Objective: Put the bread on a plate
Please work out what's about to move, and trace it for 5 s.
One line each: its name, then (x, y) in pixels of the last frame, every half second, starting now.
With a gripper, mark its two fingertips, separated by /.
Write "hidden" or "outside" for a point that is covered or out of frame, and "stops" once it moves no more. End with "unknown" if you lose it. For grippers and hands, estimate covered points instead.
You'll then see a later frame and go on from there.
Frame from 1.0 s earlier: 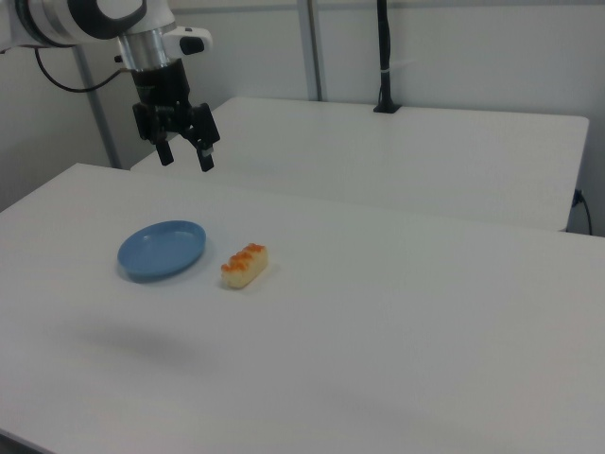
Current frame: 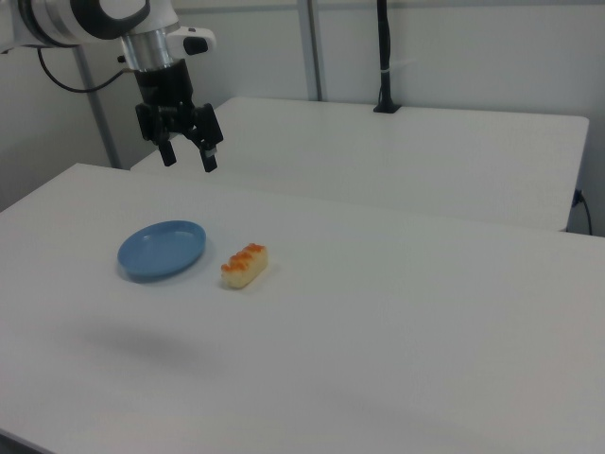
bread roll with browned top: (245, 266) (245, 266) (245, 266) (245, 266) (245, 266) (235, 261) (211, 249) (186, 238) (171, 240) (163, 246) (166, 247)
gripper: (212, 169)/(175, 165) (225, 167)/(188, 160) (264, 190)/(228, 182) (260, 230)/(227, 222) (259, 255)/(228, 246) (261, 266)/(231, 258) (252, 270)/(236, 266) (208, 239)/(192, 235) (171, 243)/(157, 238) (177, 250)/(157, 241) (184, 214)/(156, 206)

